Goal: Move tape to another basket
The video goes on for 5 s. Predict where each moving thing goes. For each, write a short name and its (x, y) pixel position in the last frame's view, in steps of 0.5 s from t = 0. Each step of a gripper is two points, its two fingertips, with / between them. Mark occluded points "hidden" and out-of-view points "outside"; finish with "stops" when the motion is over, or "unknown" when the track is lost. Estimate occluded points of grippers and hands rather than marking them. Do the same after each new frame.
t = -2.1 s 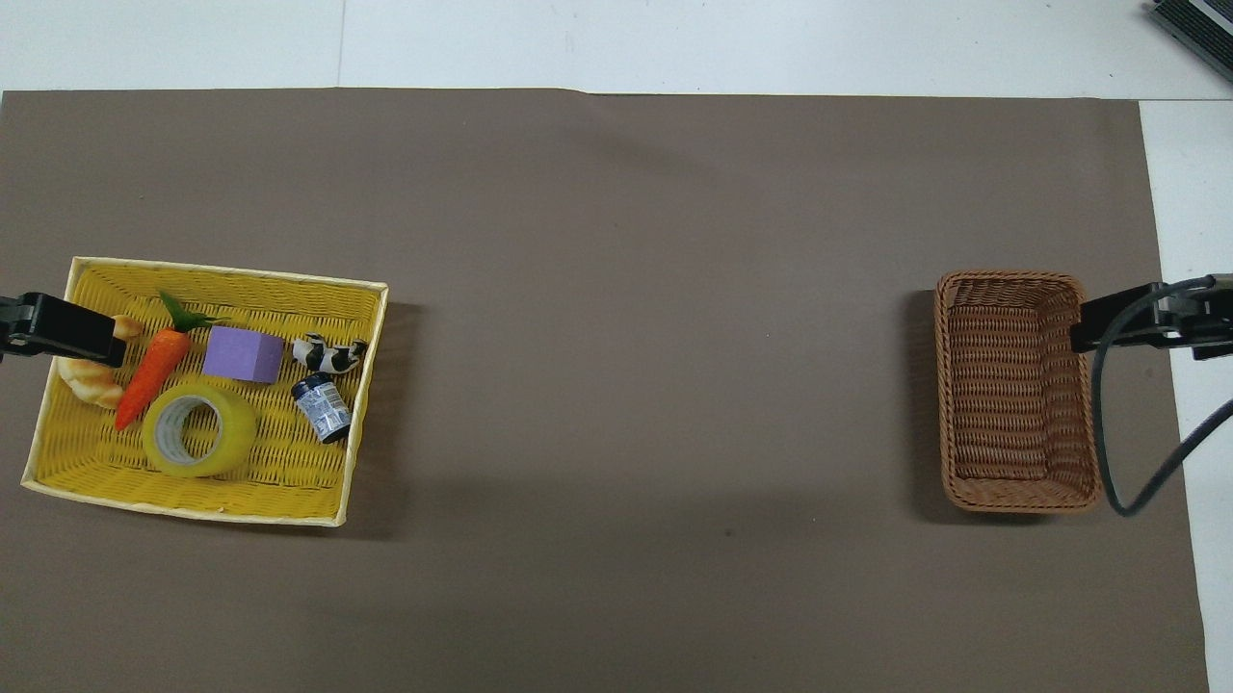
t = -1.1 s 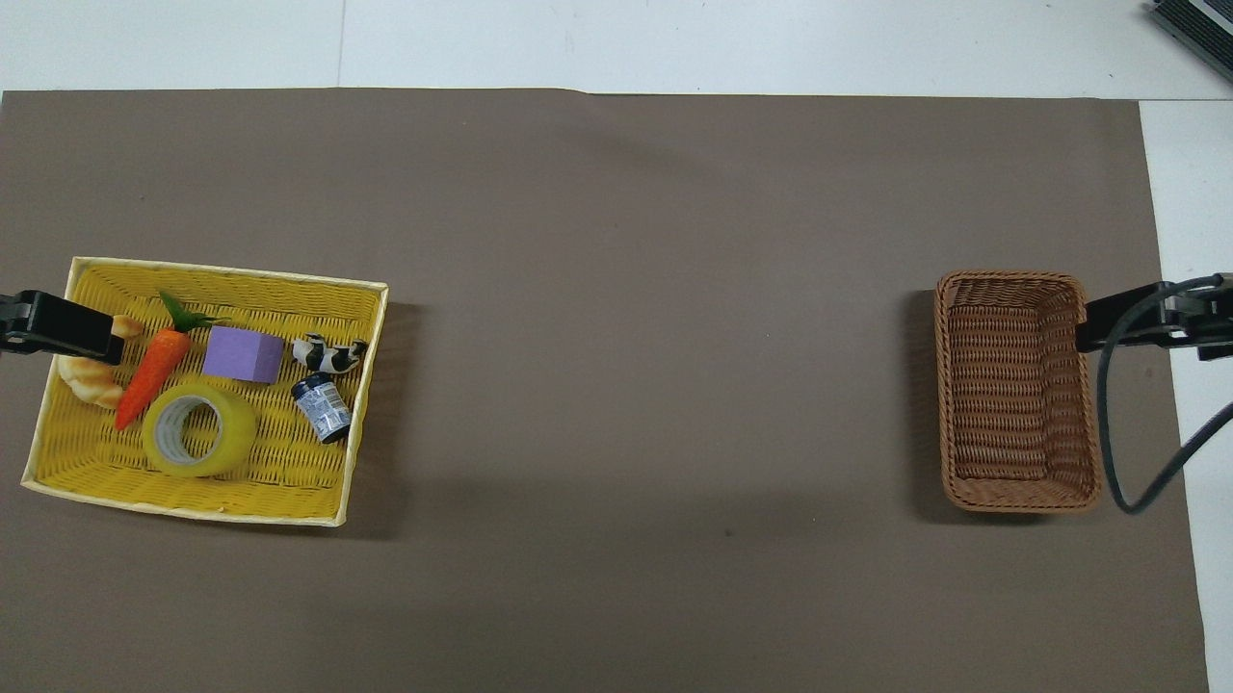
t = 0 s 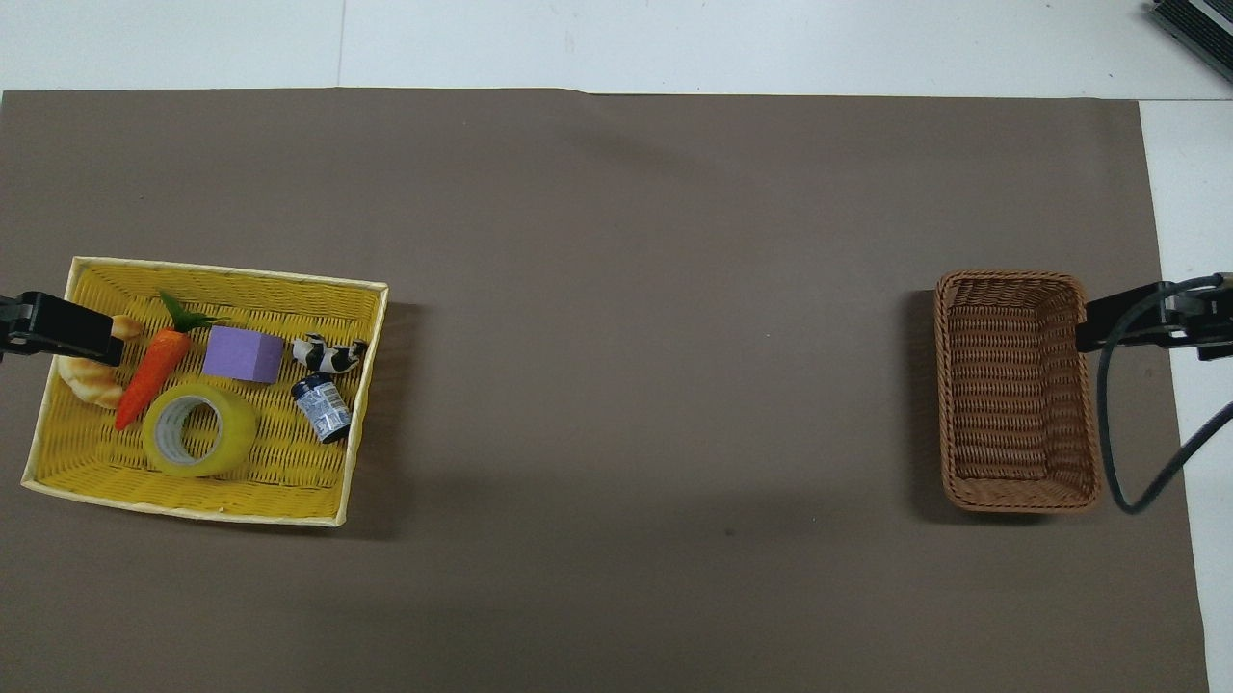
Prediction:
yellow tape roll: (198, 429) (198, 429) (198, 429) (198, 429) (198, 429) (189, 420) (169, 400) (218, 375) (371, 364) (539, 363) (673, 371)
robot's left gripper: (110, 352)/outside (126, 355)/(22, 353) (144, 368)/(56, 364) (159, 407)/(86, 393) (174, 421)/(134, 411) (182, 425)/(167, 421) (149, 399)/(134, 396) (189, 372)/(172, 371) (349, 373)/(333, 375) (541, 375)/(525, 381) (651, 382)/(636, 390)
robot's right gripper: (1199, 347)/(1085, 339) (1199, 347)/(1085, 339) (1199, 347)/(1085, 339) (1199, 347)/(1085, 339) (1199, 347)/(1085, 339) (1199, 347)/(1085, 339) (1200, 346)/(1085, 338) (1205, 346)/(1090, 337) (1080, 312)/(982, 308) (904, 309)/(823, 289) (802, 322)/(735, 295)

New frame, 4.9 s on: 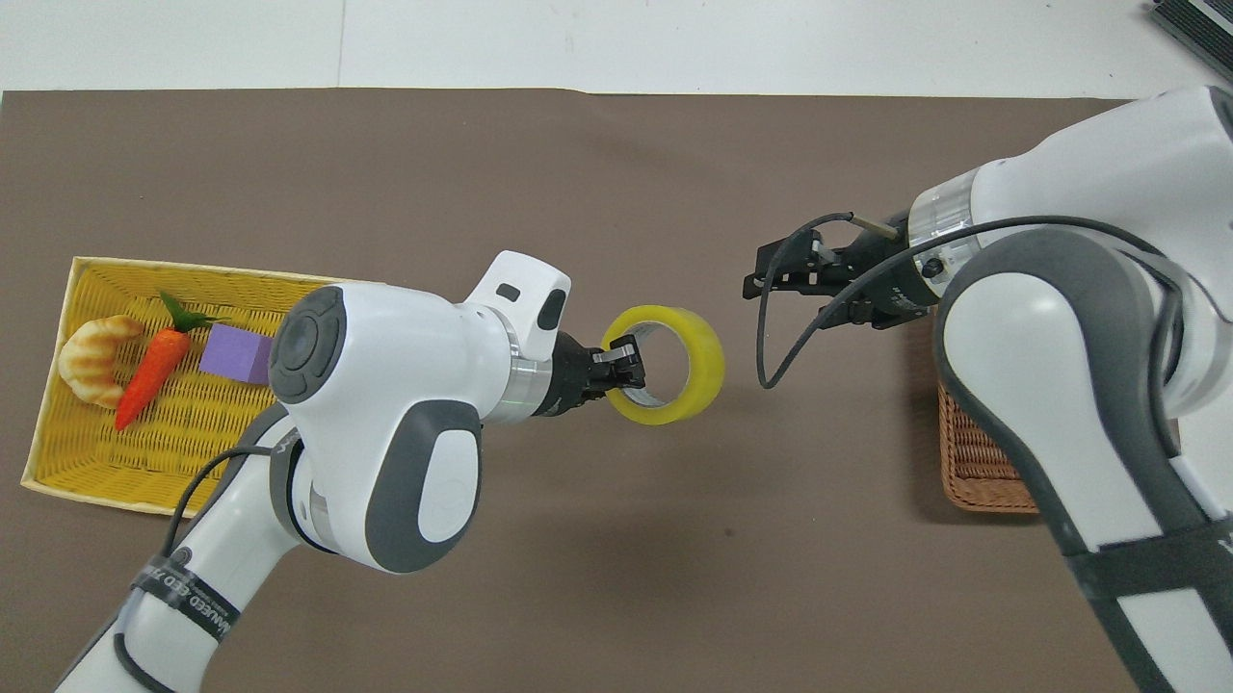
yellow tape roll: (663, 364) (706, 394) (709, 361) (714, 353) (717, 352) (722, 355) (743, 350) (866, 324) (988, 350) (1003, 365) (1006, 373)
robot's left gripper: (635, 374)/(619, 381) (682, 404)/(666, 411) (690, 373)/(674, 381) (695, 367)/(679, 376) (700, 358)/(677, 373) (709, 332)/(645, 376) (689, 301)/(632, 354) (565, 271)/(515, 329) (430, 284)/(367, 324) (297, 302)/(218, 325) (204, 314)/(108, 316)
robot's right gripper: (821, 317)/(752, 289) (775, 327)/(712, 304) (775, 361)/(716, 351) (760, 370)/(716, 364) (743, 371)/(720, 365) (737, 367)/(737, 367) (754, 363)/(754, 363) (874, 339)/(874, 339) (996, 360)/(996, 360) (1024, 375)/(1024, 375) (1018, 383)/(1004, 380)

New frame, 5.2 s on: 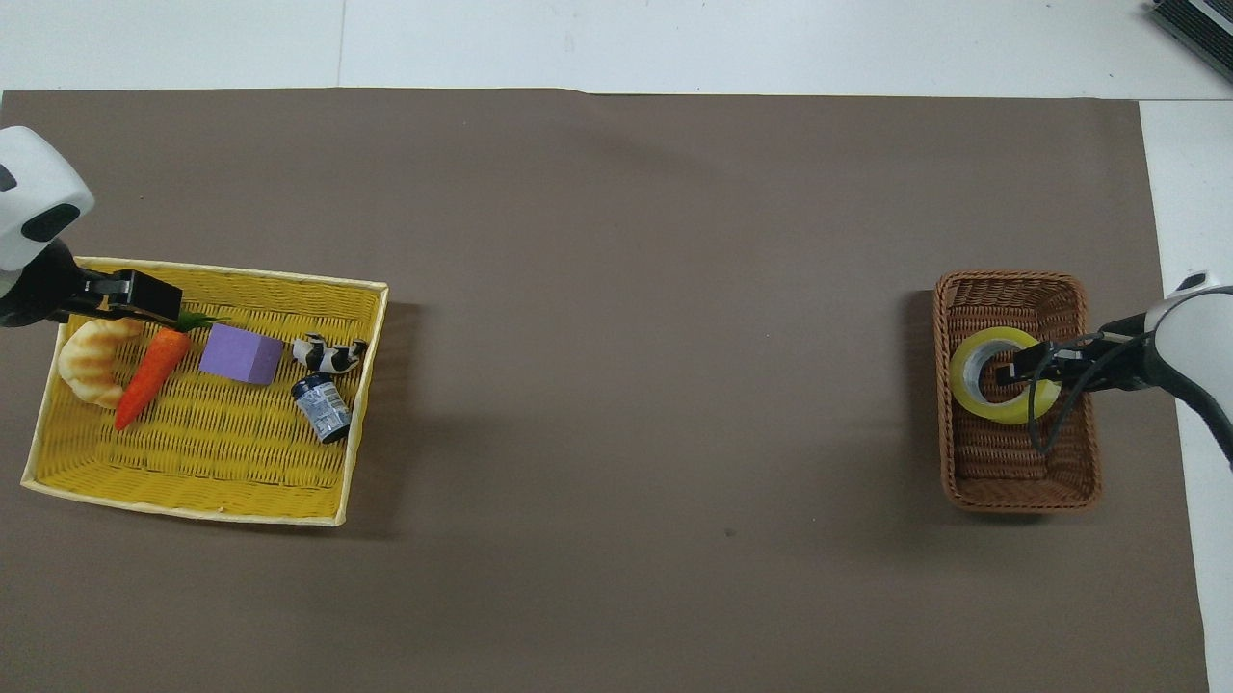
robot's left gripper: (170, 315)/(66, 311) (142, 307)/(31, 300) (110, 302)/(0, 304) (109, 307)/outside (117, 311)/(7, 313) (98, 310)/outside stops
robot's right gripper: (1028, 384)/(998, 378) (1056, 370)/(1002, 359) (1084, 314)/(1023, 309) (1037, 298)/(965, 295) (1031, 299)/(950, 290) (1130, 325)/(1029, 308) (1055, 365)/(946, 344) (1171, 355)/(1062, 333) (1210, 357)/(1095, 344) (1214, 356)/(1098, 348) outside/(1123, 366)

